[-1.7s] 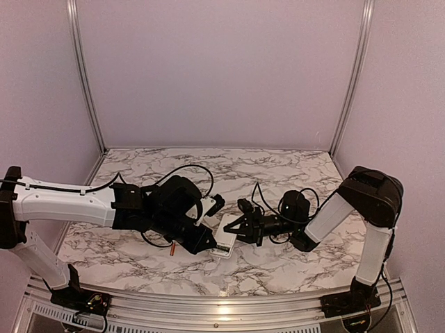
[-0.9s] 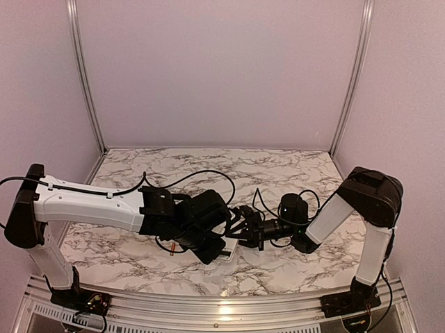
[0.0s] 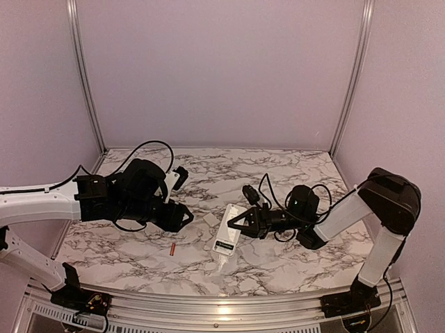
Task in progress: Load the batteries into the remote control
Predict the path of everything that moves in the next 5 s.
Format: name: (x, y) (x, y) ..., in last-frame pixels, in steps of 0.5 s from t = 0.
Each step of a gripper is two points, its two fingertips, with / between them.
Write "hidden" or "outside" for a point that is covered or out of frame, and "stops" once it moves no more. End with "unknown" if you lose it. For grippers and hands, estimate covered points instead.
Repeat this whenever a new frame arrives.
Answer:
white remote control: (229, 230) (236, 230) (239, 231) (240, 233) (237, 237) (227, 239) (225, 241) (224, 240) (224, 241) (225, 241) (227, 238)
orange battery: (172, 249) (172, 249) (172, 249) (171, 248) hidden (216, 245) (222, 251) (223, 252) (223, 254) stops
black battery: (225, 246) (231, 246) (234, 248) (235, 250) (233, 253) (223, 254) hidden hidden hidden (222, 254) (223, 252)
robot's left gripper: (179, 212)/(193, 219) (159, 234)/(173, 240) (163, 243)/(173, 247) (172, 246)/(175, 247) (192, 223)/(194, 224) (217, 247)/(218, 250) (223, 252)/(223, 255) (225, 251)/(225, 254) (224, 251)/(224, 256) (220, 241)/(223, 259) (192, 220)/(211, 233)
robot's right gripper: (229, 224)/(229, 226) (235, 224)/(235, 225) (237, 225)/(237, 226) (237, 228)/(238, 229) (234, 231)/(234, 232) (224, 233)/(224, 235) (221, 233)/(221, 235) (221, 232)/(221, 234) (221, 231)/(221, 234) (221, 235)/(222, 237) (226, 231)/(227, 233)

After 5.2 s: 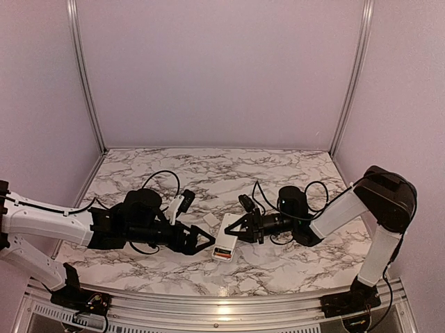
white remote control: (227, 237) (227, 236) (227, 237) (227, 235) (228, 233) (228, 228) (229, 226) (229, 226) (230, 226) (236, 221) (256, 211)
orange battery: (222, 255) (222, 253) (222, 253) (222, 252) (221, 250) (220, 246) (222, 244) (223, 245) (224, 245) (229, 239) (247, 229)
black battery: (223, 251) (223, 250) hidden hidden hidden hidden hidden (224, 241) (224, 241) (230, 235) (249, 225)
robot's left gripper: (196, 234)/(214, 240) (212, 246)/(228, 248) (217, 250)/(230, 252) (220, 252)/(231, 254) (221, 250)/(230, 250) (224, 248)/(228, 248) (224, 245)/(228, 245) (217, 242)/(223, 242) (215, 241)/(219, 241) (205, 237)/(218, 239) (198, 203)/(221, 214)
robot's right gripper: (226, 231)/(227, 233) (225, 229)/(226, 231) (226, 229)/(226, 231) (226, 229)/(226, 231) (226, 226)/(227, 228) (226, 221)/(226, 223) (227, 219)/(227, 221) (227, 220)/(227, 222) (227, 220)/(227, 222) (235, 214)/(235, 216) (258, 202)/(259, 204)

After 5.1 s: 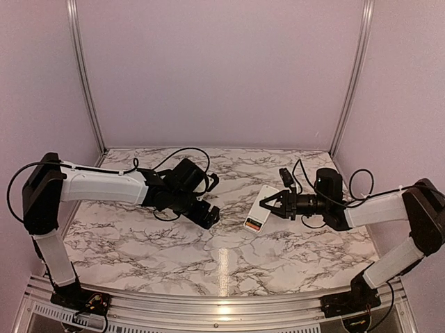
robot's left gripper: (195, 206)/(217, 219) (199, 208)/(216, 224) (200, 212)/(214, 225) (206, 213)/(215, 224) (202, 216)/(212, 226) (211, 208)/(223, 217) (234, 213)/(247, 221) (239, 213)/(252, 221) (237, 212)/(250, 221) stops

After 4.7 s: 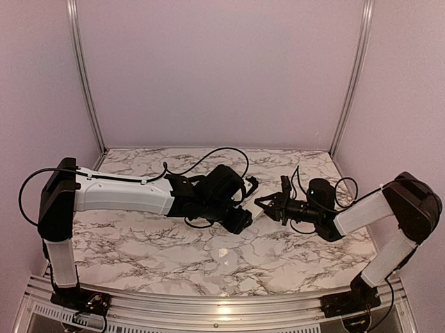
white remote control: (255, 210) (255, 210) (255, 211) (255, 211) (252, 208) (252, 208) (252, 209) (255, 211) (264, 212) stops
orange battery: hidden hidden hidden hidden hidden hidden hidden (244, 224) (253, 225) stops
black battery: hidden hidden hidden hidden hidden hidden hidden (246, 221) (255, 222) stops
robot's left gripper: (235, 212)/(249, 222) (236, 214)/(249, 224) (236, 215)/(249, 225) (235, 221)/(249, 232) (229, 230)/(243, 242) (228, 227)/(242, 240) (226, 228)/(242, 242) (218, 218)/(238, 238) (217, 232)/(224, 258) (219, 236)/(222, 261) (224, 243)/(225, 258)
robot's right gripper: (255, 201)/(256, 204) (255, 202)/(256, 205) (255, 203)/(256, 205) (255, 201)/(255, 204) (254, 200)/(254, 202) (254, 199)/(254, 202) (253, 201)/(254, 203) (257, 204)/(257, 207) (266, 206)/(266, 208) stops

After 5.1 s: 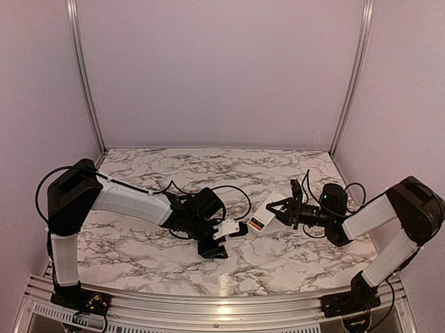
orange battery: (256, 225) (249, 226) (246, 228) (247, 228) (247, 228) (247, 228) hidden hidden hidden hidden hidden
black battery: (258, 223) (252, 223) (248, 225) hidden (249, 225) (249, 225) hidden hidden hidden hidden hidden
white battery cover: (222, 250) (230, 231) (243, 220) (246, 221) hidden hidden hidden (250, 218) (250, 220) stops
robot's left gripper: (224, 243)/(226, 257) (225, 225)/(233, 238) (236, 217)/(248, 228) (238, 216)/(250, 227) (228, 213)/(240, 223) (225, 215)/(237, 225) (239, 220)/(251, 230) (240, 216)/(252, 226) (239, 218)/(252, 228) (238, 227)/(251, 239) (231, 223)/(251, 242)
robot's right gripper: (268, 206)/(268, 208) (262, 208)/(262, 210) (259, 209)/(259, 212) (259, 208)/(260, 210) (259, 210)/(260, 212) (259, 210)/(260, 212) (260, 207)/(260, 209) stops

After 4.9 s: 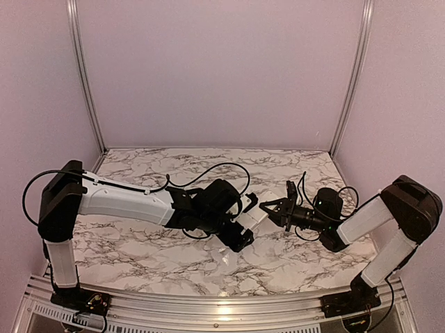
white remote control: (259, 212) (261, 207) (259, 203) (256, 206) (254, 207) (254, 207) (254, 207) (254, 207) (253, 209) (250, 215) (247, 221)
white battery cover: (248, 222) (249, 219) (247, 215) (245, 218) (244, 221) (244, 221) (244, 221) (244, 221) (243, 223) (241, 230) (243, 239)
robot's left gripper: (232, 224)/(252, 242) (220, 223)/(238, 238) (226, 213)/(234, 211) (233, 220)/(240, 214) (241, 224)/(247, 220) (246, 222)/(251, 219) (246, 225)/(250, 223) (245, 225)/(251, 222) (233, 210)/(245, 211) (213, 196)/(228, 226) (227, 227)/(229, 252)
robot's right gripper: (260, 205)/(261, 208) (263, 202)/(263, 204) (260, 196)/(260, 198) (256, 201)/(255, 203) (255, 201)/(255, 204) (255, 200)/(254, 203) (255, 201)/(254, 203) (255, 200)/(254, 203) (255, 201)/(254, 204) (251, 208)/(251, 210) (244, 215)/(244, 217)

